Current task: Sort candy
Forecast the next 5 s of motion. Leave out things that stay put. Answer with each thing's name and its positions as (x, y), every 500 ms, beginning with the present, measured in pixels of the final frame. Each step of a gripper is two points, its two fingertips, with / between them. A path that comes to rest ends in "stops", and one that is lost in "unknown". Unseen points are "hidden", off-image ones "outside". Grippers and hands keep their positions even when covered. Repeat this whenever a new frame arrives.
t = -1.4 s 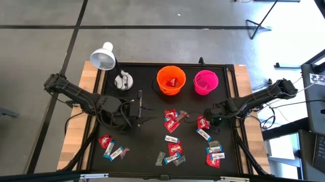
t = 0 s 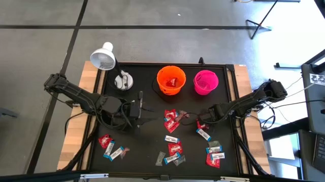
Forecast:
clear-wrapped pink candy: (201, 120) (200, 112) (199, 105) (200, 99) (206, 92) (209, 88) (210, 86) (208, 86) (206, 87) hidden hidden
left gripper: (155, 111)/(158, 119) (157, 113)/(158, 120) (158, 115)/(158, 122) (159, 115)/(158, 123) (159, 115)/(158, 123) (159, 115)/(158, 122) (159, 115)/(158, 122) (159, 115)/(158, 122) (159, 115)/(158, 122) (160, 117)/(159, 124) (160, 119)/(159, 126)
right gripper: (201, 121)/(201, 118) (201, 114)/(200, 111) (200, 107)/(200, 104) (202, 100)/(202, 98) (206, 94)/(207, 91) (209, 89)/(209, 87) (210, 87)/(210, 84) (209, 87)/(208, 81) (207, 87)/(206, 77) (202, 103)/(201, 94) (196, 120)/(196, 110)

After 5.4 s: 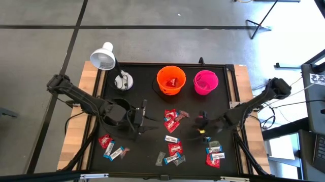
clear-wrapped reddish candy: (179, 118) (179, 118) (179, 118) (179, 118) (180, 121) (181, 122) (181, 122) (181, 122) (181, 123) stops
left gripper: (160, 121)/(159, 127) (162, 124)/(160, 130) (162, 124)/(160, 131) (162, 124)/(160, 131) (161, 124)/(160, 131) (161, 126)/(159, 133) stops
right gripper: (192, 133)/(192, 123) (180, 126)/(181, 114) (180, 124)/(181, 113) (179, 122)/(181, 112) (180, 122)/(182, 113) (180, 121)/(182, 114) (180, 119)/(181, 114) (180, 120)/(181, 114) stops

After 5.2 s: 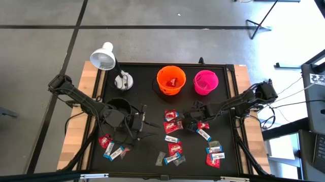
clear-wrapped pink candy: (183, 117) (183, 117) (184, 117) (187, 114) (202, 84) (207, 85) hidden hidden hidden hidden hidden
right gripper: (182, 121)/(184, 114) (183, 119)/(184, 116) (185, 119)/(185, 116) (189, 115)/(189, 113) (204, 85)/(205, 83) (207, 86)/(207, 83) (199, 88)/(200, 82) (191, 111)/(192, 104) (184, 122)/(185, 115) (179, 127)/(179, 119) (178, 128)/(179, 120)

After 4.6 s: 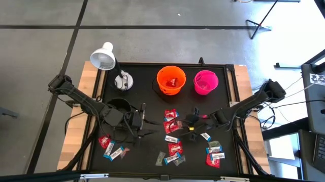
clear-wrapped reddish candy: (179, 124) (179, 123) (179, 123) (183, 117) (193, 101) (204, 82) (204, 85) stops
right gripper: (178, 128)/(178, 120) (178, 128)/(179, 120) (179, 126)/(179, 121) (184, 119)/(184, 116) (194, 103)/(194, 101) (204, 85)/(204, 82) (198, 94)/(199, 88) (199, 111)/(199, 103) (200, 122)/(200, 113) (200, 126)/(199, 116) (201, 124)/(200, 119)

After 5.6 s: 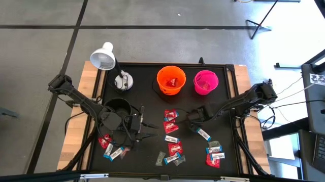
red candy packet: hidden (179, 106) (174, 88) (171, 84) stops
left gripper: (159, 127)/(157, 135) (159, 127)/(157, 134) (159, 126)/(156, 133) (158, 128)/(154, 135) (156, 130)/(152, 138) (150, 134)/(144, 142) (143, 136)/(135, 145) (145, 133)/(139, 141) (146, 132)/(145, 138) (147, 130)/(147, 137) (147, 130)/(147, 135)
right gripper: (197, 120)/(196, 117) (183, 110)/(183, 108) (175, 91)/(175, 88) (172, 89)/(173, 85) (171, 93)/(171, 86) (172, 110)/(173, 101) (175, 130)/(176, 120) (175, 124)/(176, 115) (172, 121)/(173, 113) stops

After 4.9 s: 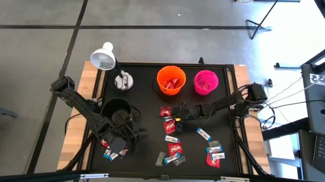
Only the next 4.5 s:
right gripper: (169, 120)/(171, 113) (171, 123)/(172, 115) (171, 123)/(172, 115) (169, 123)/(170, 114) (167, 123)/(168, 113) (167, 122)/(167, 113) (166, 122)/(166, 113) (164, 120)/(164, 114) (164, 118)/(164, 113) (164, 113)/(164, 109)

